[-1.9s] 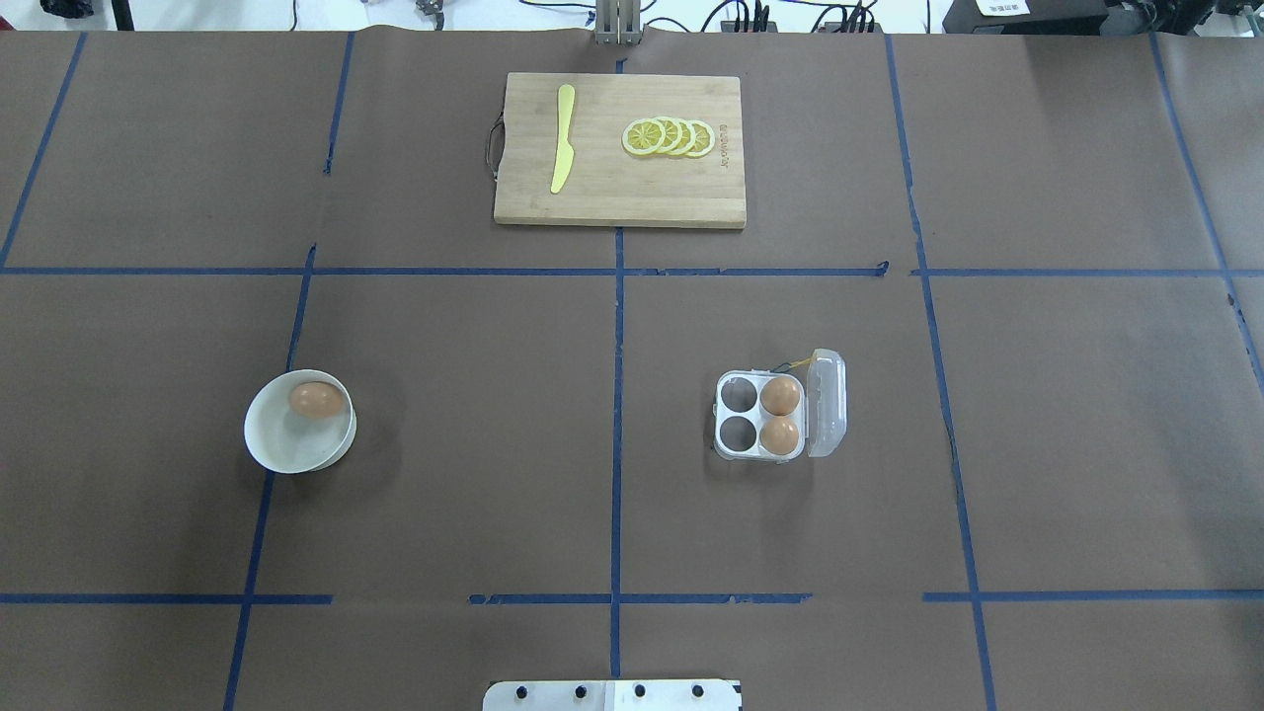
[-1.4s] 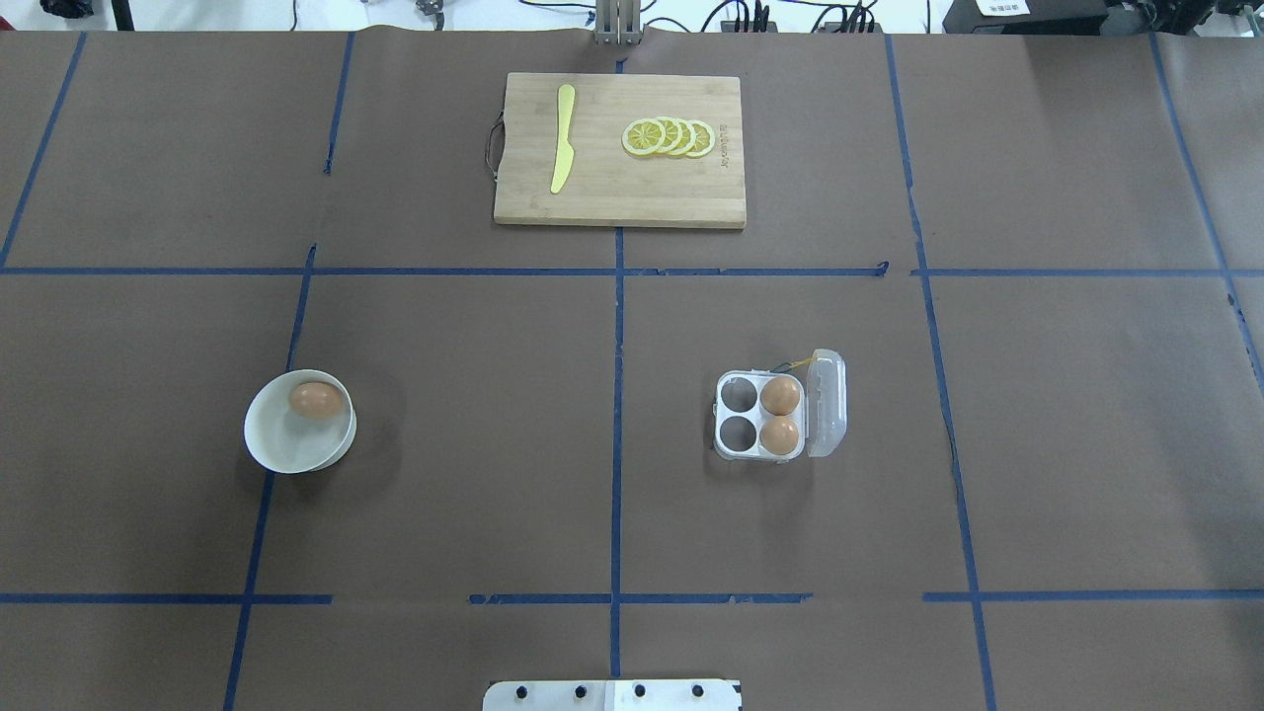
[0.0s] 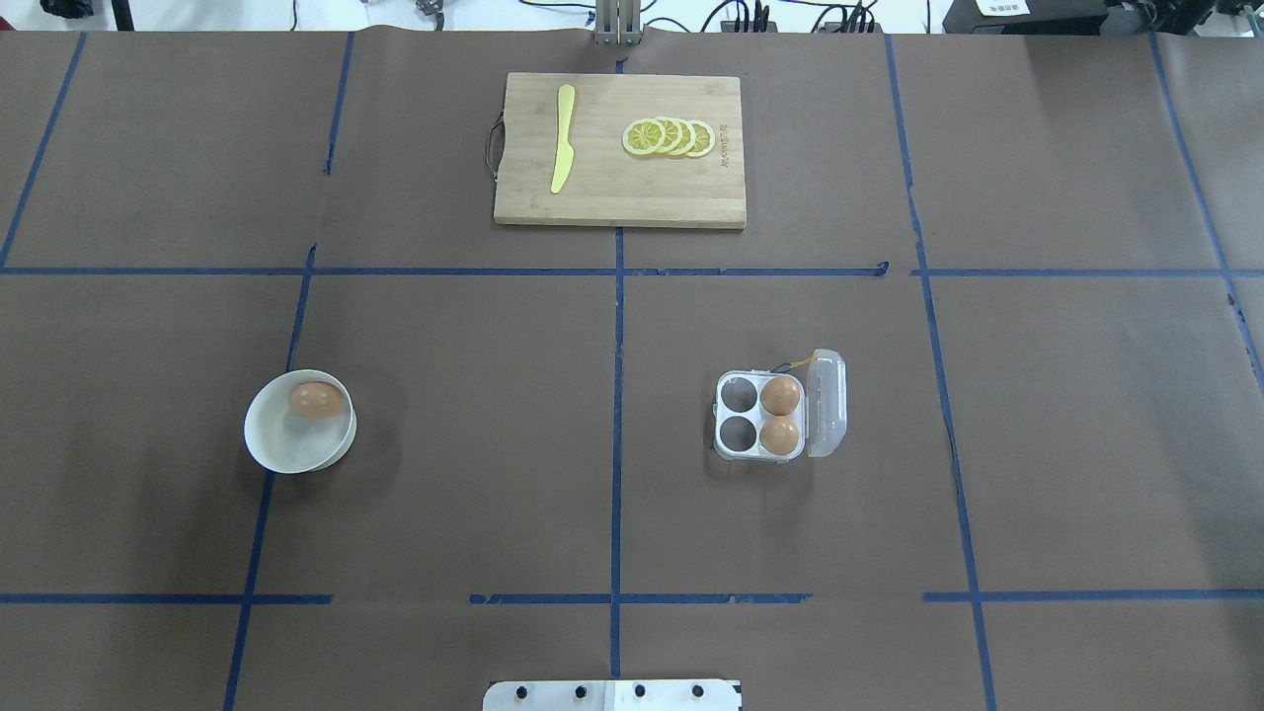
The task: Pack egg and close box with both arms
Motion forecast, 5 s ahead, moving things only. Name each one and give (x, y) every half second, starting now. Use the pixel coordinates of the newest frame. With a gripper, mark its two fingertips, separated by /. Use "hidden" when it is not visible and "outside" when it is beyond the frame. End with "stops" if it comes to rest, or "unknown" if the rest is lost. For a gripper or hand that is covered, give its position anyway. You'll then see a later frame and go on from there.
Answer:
robot's left gripper: outside outside/(5, 277) (92, 329)/(155, 298) (219, 368)/(276, 320) (263, 393)/(311, 335) (276, 413)/(319, 356) (283, 423)/(323, 371) (287, 426)/(323, 381) (287, 431)/(323, 386) stops

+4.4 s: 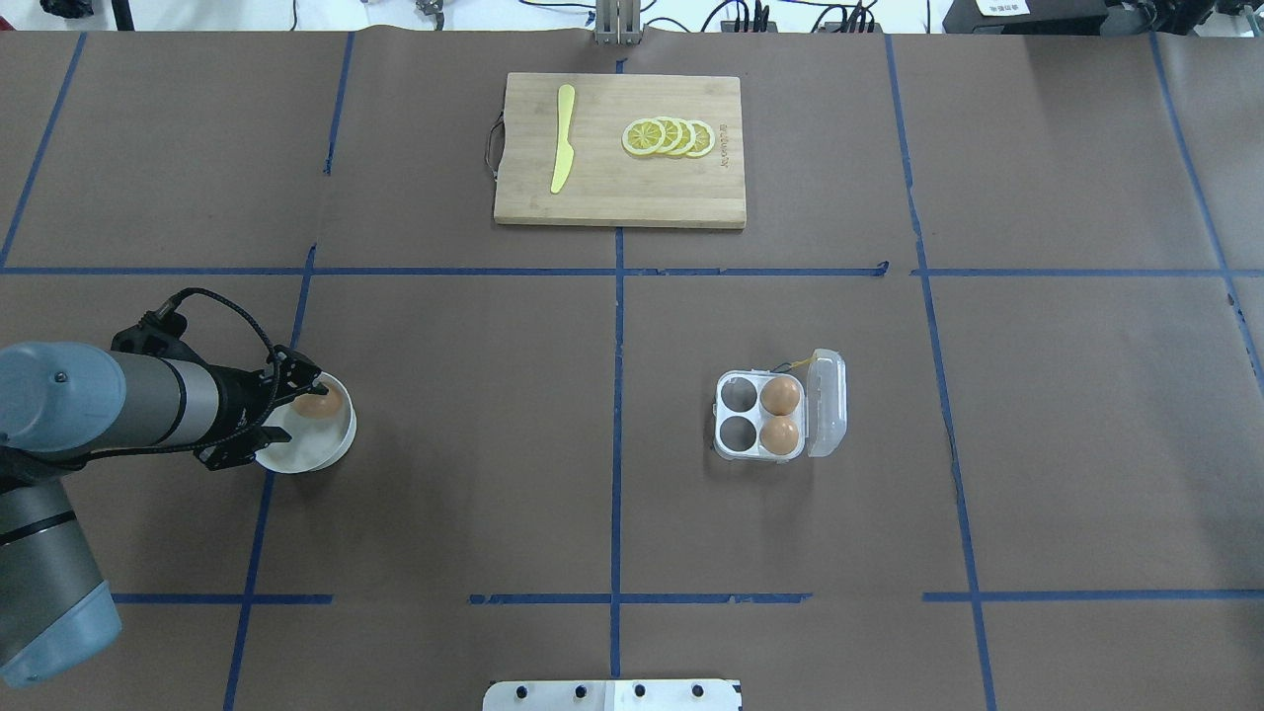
brown egg: (316, 399) (310, 406) (304, 413) (301, 418) (302, 413) (330, 419) (471, 414) (639, 406) (741, 412) (741, 430) (739, 433)
robot's left gripper: (286, 432)/(320, 389) (286, 434)/(319, 394) (286, 433)/(317, 397) (287, 431)/(312, 401) (290, 426)/(315, 396) (304, 433)/(335, 404) (437, 427)/(472, 402) (615, 409)/(654, 392) (712, 415)/(752, 400) (726, 425)/(766, 411) (721, 427)/(768, 410)

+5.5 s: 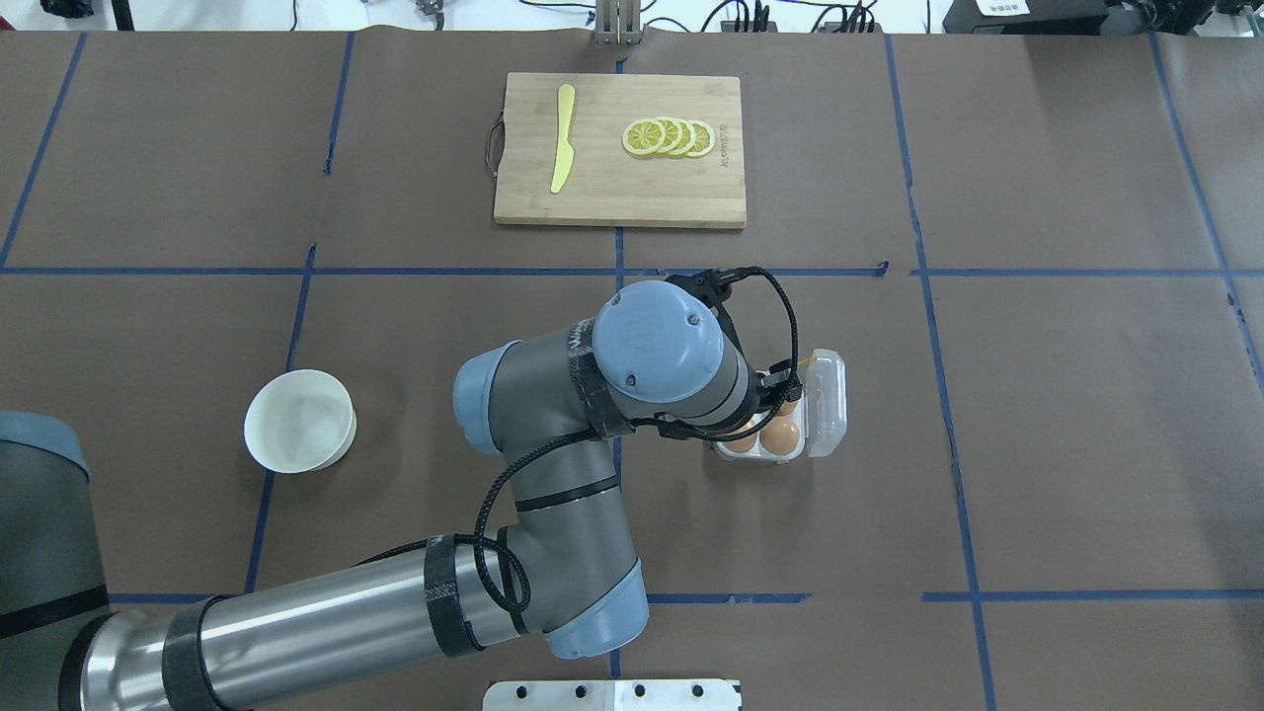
robot's left gripper: (715, 423)/(770, 404) (630, 381)/(685, 368) (494, 325)/(548, 321) (403, 268)/(457, 273) (305, 225)/(360, 234) (67, 161)/(123, 180) outside outside outside outside outside
robot's right gripper: outside (1235, 359)/outside (995, 346)/(1059, 360) (728, 366)/(798, 390) (688, 342)/(764, 374) (902, 276)/(980, 303) (1217, 259)/outside outside outside outside outside

